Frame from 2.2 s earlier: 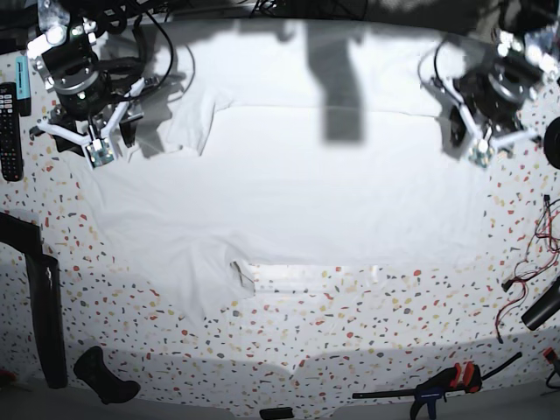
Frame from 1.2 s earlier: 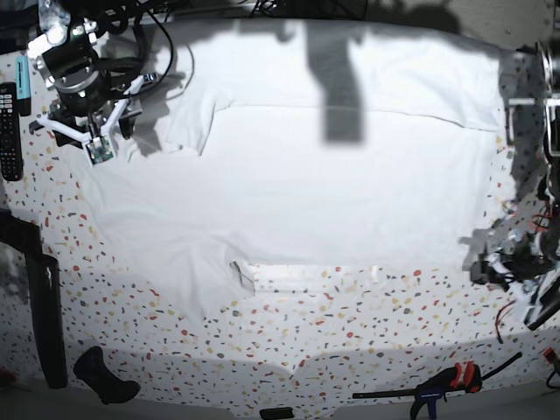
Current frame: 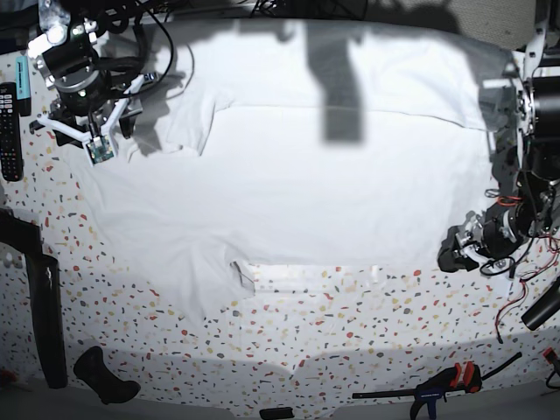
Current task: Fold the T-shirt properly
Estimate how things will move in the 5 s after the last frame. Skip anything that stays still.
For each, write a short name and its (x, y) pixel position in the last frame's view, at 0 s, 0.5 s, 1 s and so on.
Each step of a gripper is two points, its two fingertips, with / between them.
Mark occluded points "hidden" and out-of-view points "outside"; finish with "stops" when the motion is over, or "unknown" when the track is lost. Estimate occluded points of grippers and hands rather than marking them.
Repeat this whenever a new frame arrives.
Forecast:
white T-shirt: (280, 154) (280, 154) (280, 154) (280, 154) (280, 154) (280, 154) (283, 156) (284, 159) (286, 173) (288, 185) (289, 188)
robot's left gripper: (451, 252)/(436, 255) (452, 253)/(447, 254) (449, 255)/(449, 255) (449, 255)/(448, 255) (449, 255)/(448, 255) (448, 255)/(448, 255) (448, 255)/(448, 255) (451, 259)/(450, 259) (451, 277)/(450, 277) (443, 300)/(442, 300) (439, 306)/(438, 306)
robot's right gripper: (134, 149)/(105, 164) (139, 151)/(109, 166) (122, 206)/(91, 216) (93, 238)/(68, 241) (90, 277)/(69, 280) (108, 240)/(90, 239) (131, 241)/(114, 240) (126, 248)/(125, 248) (120, 294)/(119, 294) (119, 306)/(118, 306) (123, 296)/(121, 297)

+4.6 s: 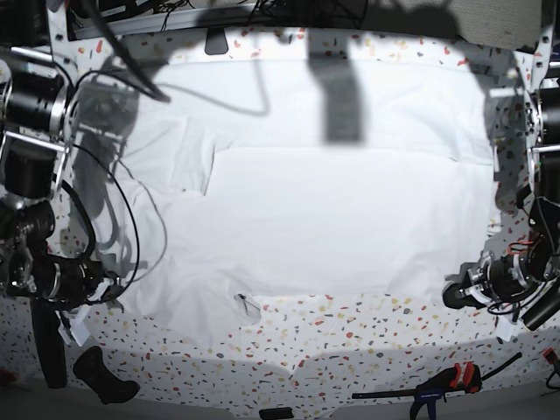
white T-shirt: (289, 187) (289, 187) (287, 183) (284, 173) (282, 161) (279, 153) (275, 146) stops
robot's left gripper: (443, 301)/(442, 302) (437, 304)/(436, 304) (453, 288)/(452, 287) (464, 262)/(463, 262) (471, 253)/(470, 253) (472, 237)/(471, 236) (467, 200)/(465, 199) (483, 204)/(464, 192) (486, 207)/(466, 196) (482, 210)/(462, 199) (484, 211)/(465, 201)
robot's right gripper: (118, 307)/(117, 307) (121, 292)/(119, 293) (118, 275)/(116, 276) (88, 262)/(86, 263) (76, 250)/(75, 251) (75, 238)/(74, 239) (81, 204)/(80, 205) (101, 192)/(82, 204) (110, 295)/(90, 302) (131, 300)/(114, 301) (164, 265)/(147, 272)

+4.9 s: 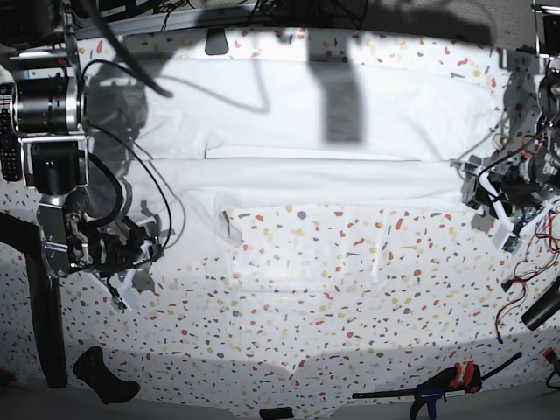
robot's left gripper: (484, 210)/(465, 201) (484, 210)/(465, 201) (486, 222)/(460, 210) (481, 214)/(455, 202) (474, 219)/(451, 207) (471, 219)/(454, 210) (470, 200)/(445, 188) (469, 211)/(444, 200) (466, 207)/(447, 199) stops
robot's right gripper: (163, 269)/(145, 275) (167, 263)/(166, 263) stops

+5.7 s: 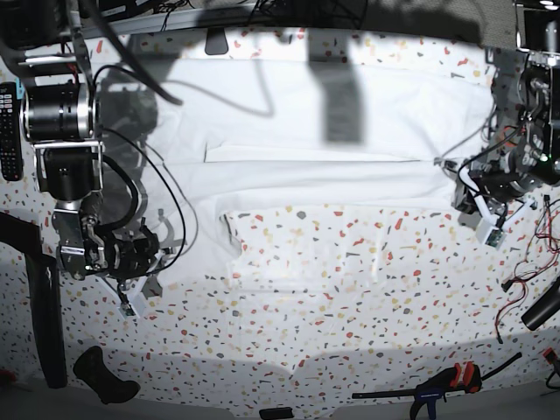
white T-shirt: (275, 146) (275, 145) (275, 144) (276, 139) (279, 132) (278, 126) (277, 119) stops
robot's left gripper: (455, 206)/(453, 206) (459, 202)/(457, 201) (448, 189)/(446, 188) (449, 182)/(447, 180) (452, 149)/(450, 148) (467, 132)/(465, 131) (466, 126)/(464, 125) (464, 126)/(462, 125) (463, 126)/(461, 125) (481, 129)/(461, 116) (538, 168)/(516, 159)
robot's right gripper: (166, 261)/(166, 261) (158, 262)/(157, 262) (154, 263)/(154, 263) (142, 198)/(142, 199) (129, 123)/(129, 124) (111, 101)/(111, 102) (98, 109)/(97, 109) (98, 179)/(97, 179) (90, 158)/(89, 159) (108, 140)/(83, 155) (70, 208)/(43, 214)

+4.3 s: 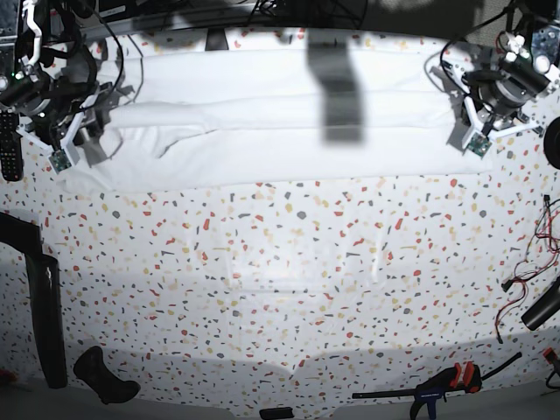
white T-shirt: (277, 118) (277, 118) (276, 121) (275, 121) (276, 148) (277, 173) (277, 185) stops
robot's left gripper: (465, 124)/(463, 122) (526, 158)/(505, 147) (490, 184)/(465, 173) (438, 133)/(418, 121) (433, 148)/(415, 140) (441, 192)/(424, 186) (452, 240)/(430, 230) (497, 229)/(473, 221) (487, 186)/(470, 184) (475, 183)/(462, 184) (458, 181)/(446, 181)
robot's right gripper: (104, 148)/(89, 157) (87, 167)/(61, 177) (101, 235)/(73, 246) (148, 186)/(121, 200) (160, 174)/(136, 179) (180, 223)/(156, 229) (166, 285)/(139, 296) (171, 285)/(143, 298) (187, 216)/(157, 237) (190, 196)/(159, 219) (190, 196)/(159, 219)

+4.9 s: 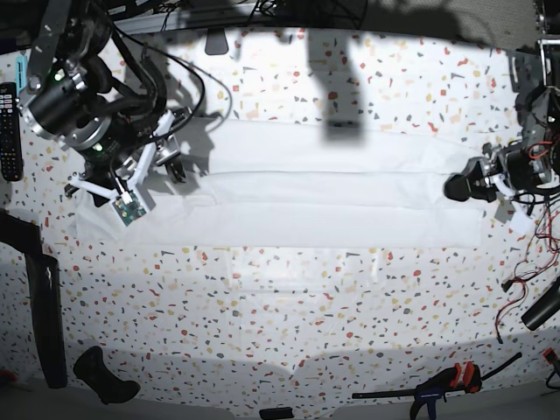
white T-shirt: (277, 185) (277, 185) (279, 186) (285, 187) (274, 188) (239, 189) (229, 188) (225, 188) stops
robot's left gripper: (456, 181)/(444, 182) (466, 180)/(458, 180) (462, 181)/(460, 182) (481, 198)/(479, 199) (433, 203)/(431, 202) (364, 209)/(362, 209) (319, 199)/(316, 198) (290, 183)/(287, 181) (255, 194)/(247, 186) (279, 212)/(267, 200) (283, 211)/(272, 199)
robot's right gripper: (190, 196)/(159, 219) (190, 196)/(159, 219) (190, 196)/(159, 219) (191, 198)/(160, 221) (196, 219)/(164, 242) (198, 221)/(166, 244) (198, 226)/(166, 249) (198, 225)/(166, 248) (198, 225)/(166, 248) (128, 253)/(92, 265) (71, 214)/(36, 216)

